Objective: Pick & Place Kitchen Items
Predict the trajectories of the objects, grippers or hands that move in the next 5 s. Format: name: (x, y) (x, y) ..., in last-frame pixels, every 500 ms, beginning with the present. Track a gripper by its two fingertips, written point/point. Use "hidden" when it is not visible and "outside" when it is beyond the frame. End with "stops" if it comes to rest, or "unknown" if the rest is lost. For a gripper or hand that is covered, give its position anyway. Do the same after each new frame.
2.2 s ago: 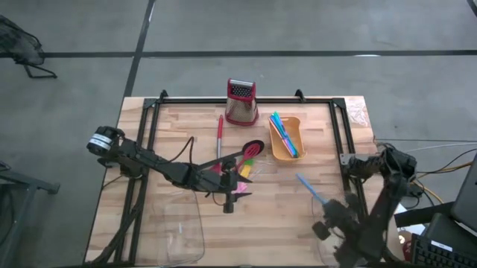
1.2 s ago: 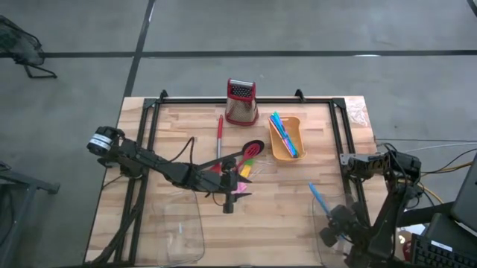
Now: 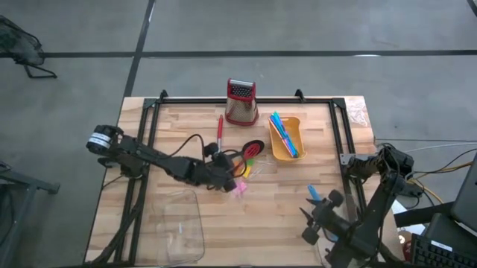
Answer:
red slotted spoon: (239, 165) (239, 165) (239, 165) (240, 166) (240, 167) (242, 169) (247, 178) (255, 188) stops
black slotted spoon: (234, 155) (234, 155) (234, 155) (240, 151) (246, 148) (251, 148) stops
robot's left gripper: (234, 156)/(238, 165) (231, 158)/(235, 166) (234, 166)/(237, 174) (234, 166)/(236, 172) (235, 168)/(236, 171) (236, 170)/(237, 173) (242, 177)/(242, 179) (247, 188)/(247, 191) (250, 187)/(251, 189) stops
robot's right gripper: (301, 208)/(306, 200) (299, 208)/(304, 202) (300, 208)/(303, 203) (300, 207)/(302, 204) (300, 206)/(301, 205) (299, 207)/(301, 204) (293, 213)/(295, 208) (276, 205)/(278, 196) (266, 203)/(266, 192) (263, 194)/(262, 184) (262, 191)/(261, 184)

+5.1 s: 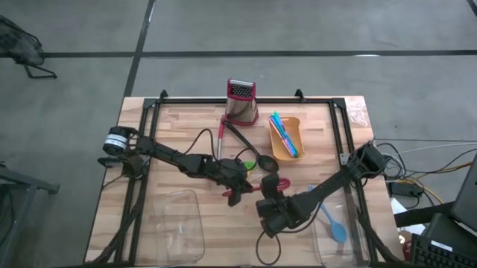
red slotted spoon: (259, 188) (260, 189) (279, 189) (299, 204) (319, 218) (325, 220) (329, 223) stops
robot's left gripper: (252, 188)/(252, 191) (253, 189)/(253, 192) (258, 204)/(253, 212) (256, 208)/(250, 217) stops
robot's right gripper: (262, 190)/(261, 185) (263, 188)/(263, 187) (275, 189)/(275, 187) (290, 201)/(291, 199) (320, 221)/(321, 219) (329, 224)/(330, 223) (327, 224)/(333, 217) (302, 213)/(307, 204) (280, 187)/(286, 179) (275, 163)/(280, 158) (273, 165)/(276, 162)

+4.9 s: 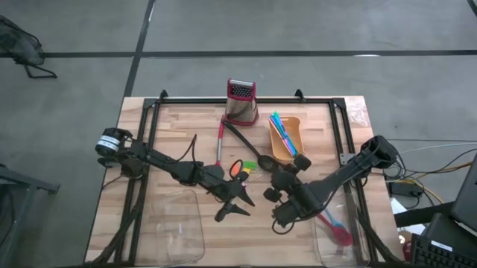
robot's left gripper: (254, 206)/(250, 215) (254, 206)/(250, 215) (255, 207)/(250, 215) (253, 202)/(249, 211) (248, 195)/(245, 204) (239, 190)/(235, 199) (238, 190)/(235, 199) (238, 189)/(235, 198) (238, 189)/(234, 198) (230, 193)/(225, 202) (229, 193)/(225, 202)
robot's right gripper: (273, 165)/(276, 162) (273, 165)/(275, 163) (272, 166)/(275, 163) (268, 163)/(268, 163) (264, 166)/(264, 166) (264, 166)/(264, 166) (264, 162)/(264, 162) (263, 162)/(263, 162) (261, 165)/(261, 165) (247, 157)/(247, 157) (246, 141)/(248, 137)

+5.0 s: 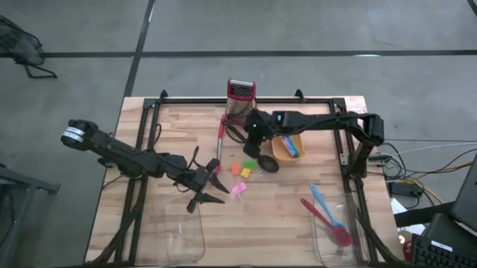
robot's right gripper: (246, 141)/(248, 137) (243, 147)/(247, 137) (241, 148)/(246, 138) (241, 152)/(246, 142) (240, 151)/(245, 142) (240, 149)/(245, 140) (241, 147)/(249, 135) (243, 149)/(249, 139) (244, 149)/(248, 141) (245, 147)/(246, 145) (240, 152)/(241, 149)

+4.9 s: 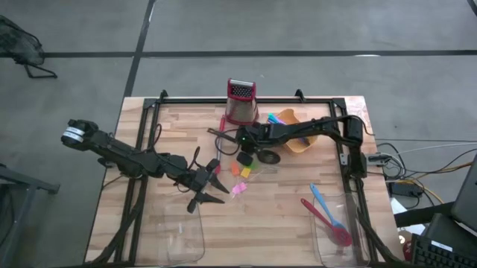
black slotted spoon: (247, 147) (257, 154) (274, 167) (303, 194) (320, 214) (325, 217) stops
robot's left gripper: (229, 193)/(225, 202) (229, 193)/(225, 202) (229, 193)/(225, 202) (229, 193)/(225, 202) (229, 193)/(225, 202) (229, 193)/(225, 202) (229, 193)/(225, 202) (229, 193)/(224, 202) (229, 193)/(224, 202) (227, 177)/(227, 186) (221, 165)/(223, 173)
robot's right gripper: (242, 148)/(243, 146) (245, 156)/(246, 154) (270, 166)/(272, 162) (303, 199)/(305, 196) (320, 219)/(322, 216) (323, 223)/(327, 218) (317, 216)/(323, 207) (307, 209)/(314, 200) (303, 205)/(309, 196) (295, 199)/(301, 190) (292, 194)/(298, 186)

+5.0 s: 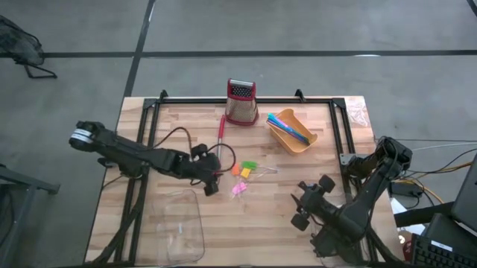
red and steel spatula: (218, 149) (218, 149) (218, 148) (217, 147) (215, 147) (218, 148) (228, 159) (251, 173) (258, 201) (256, 211) (253, 226)
red and steel box grater: (241, 102) (241, 102) (242, 102) (242, 102) (242, 102) (249, 103) (256, 106) stops
robot's left gripper: (220, 165)/(222, 173) (216, 164)/(219, 172) (218, 168)/(221, 175) (211, 168)/(213, 175) (205, 167)/(207, 173) (205, 168)/(205, 169) (202, 175)/(202, 176) (224, 184)/(223, 186) (226, 206)/(225, 207) (231, 211)/(230, 212) (226, 222)/(225, 223)
robot's right gripper: (292, 194)/(298, 186) (291, 195)/(297, 186) (292, 194)/(296, 187) (292, 193)/(296, 188) (293, 192)/(295, 189) (292, 193)/(295, 189) (290, 192)/(293, 187) (280, 196)/(285, 188) (283, 196)/(291, 185) (274, 226)/(277, 214) (258, 241)/(259, 229)

